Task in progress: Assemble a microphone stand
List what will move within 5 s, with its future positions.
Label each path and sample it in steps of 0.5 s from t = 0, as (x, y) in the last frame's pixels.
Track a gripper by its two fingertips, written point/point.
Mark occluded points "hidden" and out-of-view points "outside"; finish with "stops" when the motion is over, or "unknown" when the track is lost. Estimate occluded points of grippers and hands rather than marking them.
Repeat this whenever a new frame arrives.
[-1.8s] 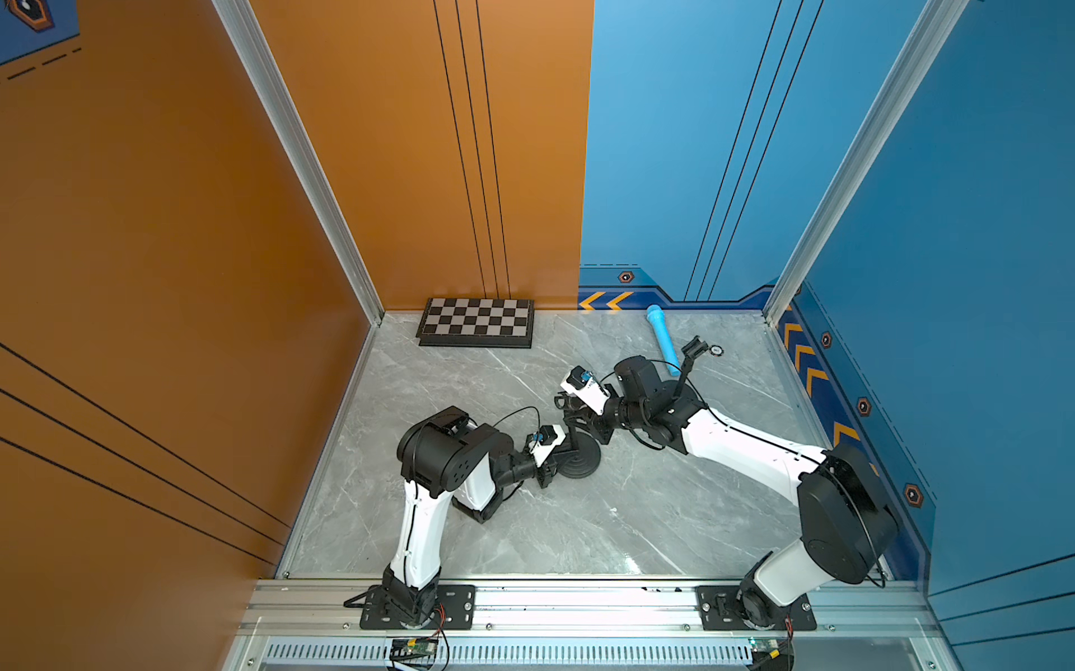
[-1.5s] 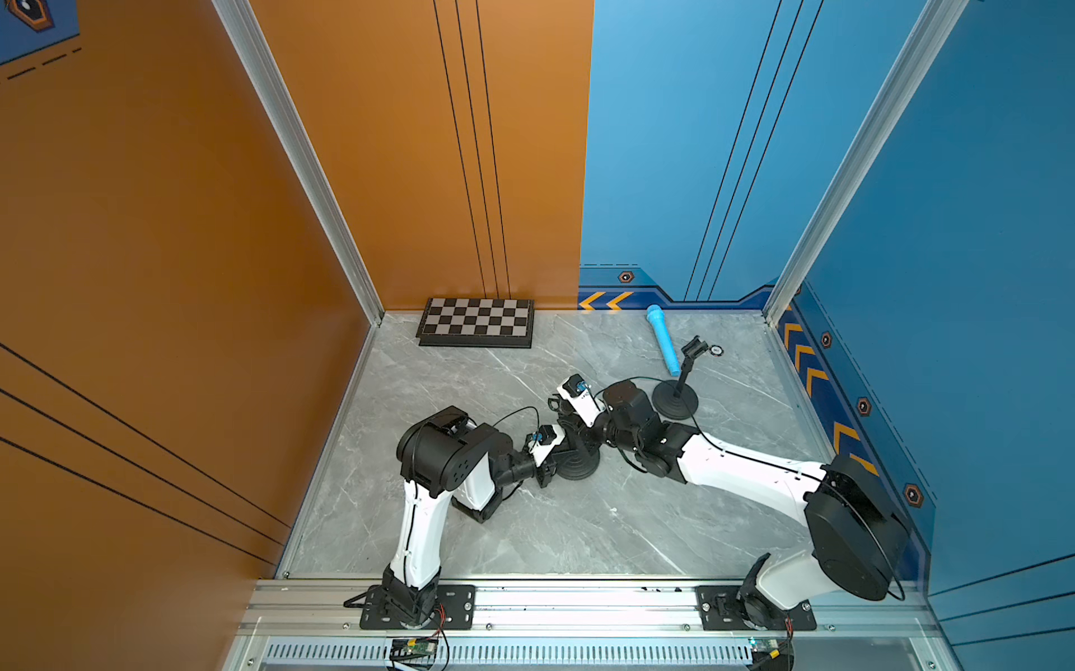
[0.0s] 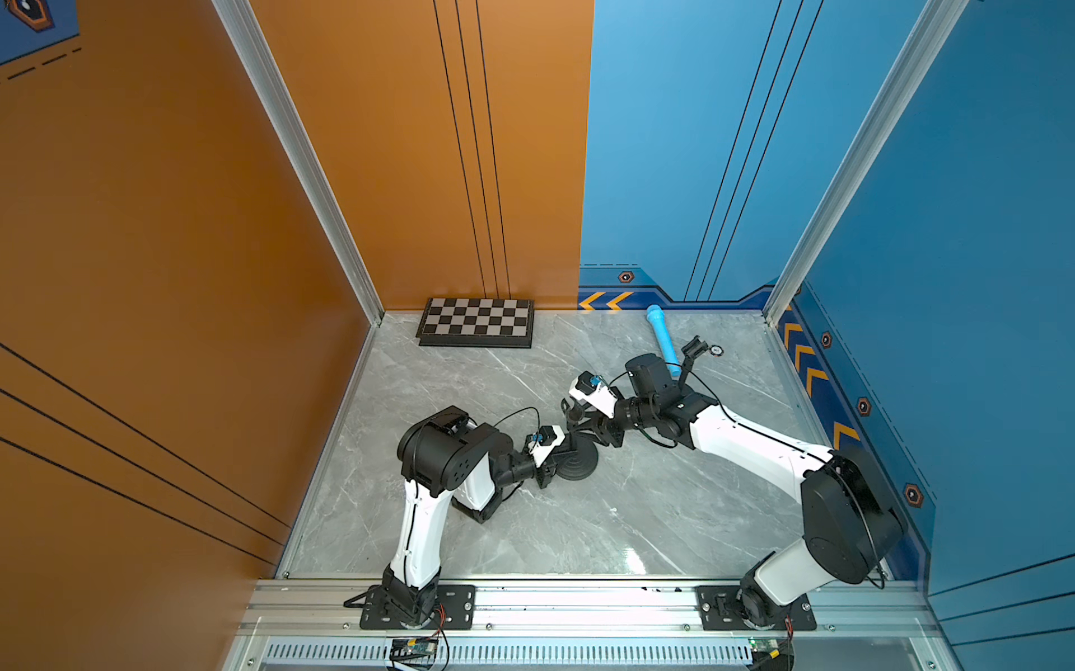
round black stand base: (574, 458) (574, 458) (574, 458) (573, 456) (575, 456) (576, 458) (577, 457) (578, 456) (577, 458) (586, 447) (611, 415)
black stand pole with clip: (571, 424) (572, 424) (572, 424) (568, 424) (570, 424) (571, 424) (573, 423) (574, 423) (571, 424) (582, 413) (617, 382)
robot's left gripper: (573, 446)/(577, 454) (573, 446)/(577, 454) (573, 446)/(577, 454) (572, 445)/(577, 453) (572, 445)/(577, 453) (573, 446)/(577, 455) (573, 446)/(577, 454) (573, 446)/(577, 455) (573, 446)/(577, 455) (574, 448)/(578, 456) (556, 446)/(576, 479)
robot's right gripper: (572, 431)/(577, 414) (568, 429)/(569, 419) (564, 428)/(571, 420) (566, 424)/(578, 414) (565, 422)/(569, 414) (569, 422)/(577, 417) (565, 422)/(581, 409) (568, 428)/(574, 408) (566, 424)/(570, 416) (571, 420)/(580, 415) (613, 379)/(623, 377)

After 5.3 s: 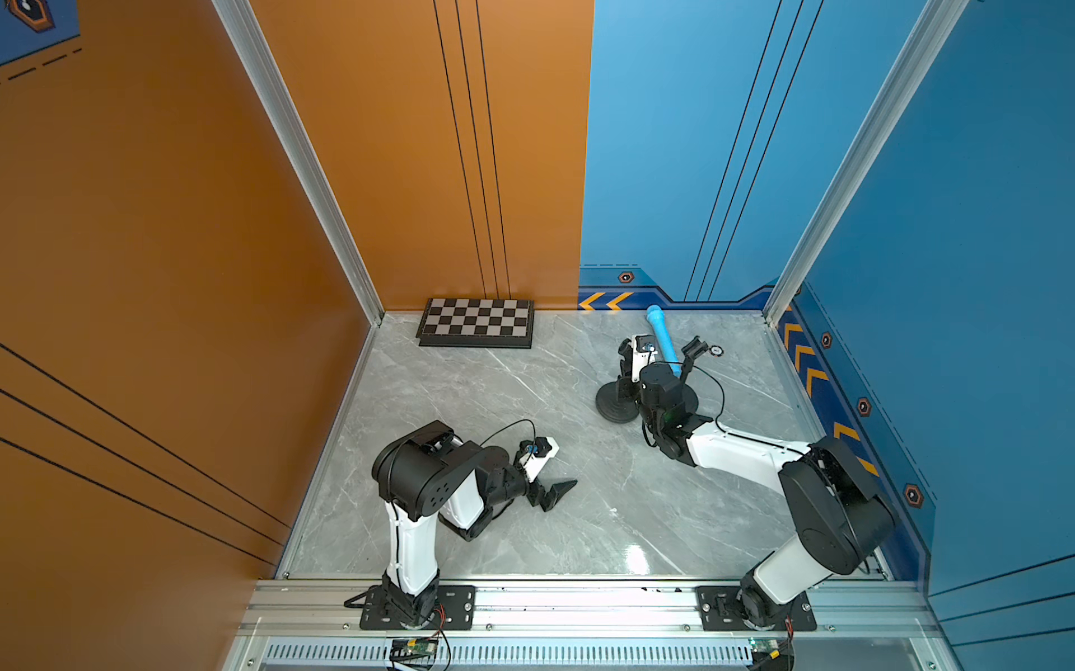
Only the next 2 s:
robot's left gripper: (555, 449)/(576, 482) (531, 421)/(562, 449) (446, 408)/(491, 414) (421, 418)/(463, 420) (420, 408)/(461, 409)
robot's right gripper: (622, 361)/(632, 360) (613, 365)/(653, 360) (704, 424)/(751, 425) (692, 420)/(733, 420) (691, 407)/(731, 407)

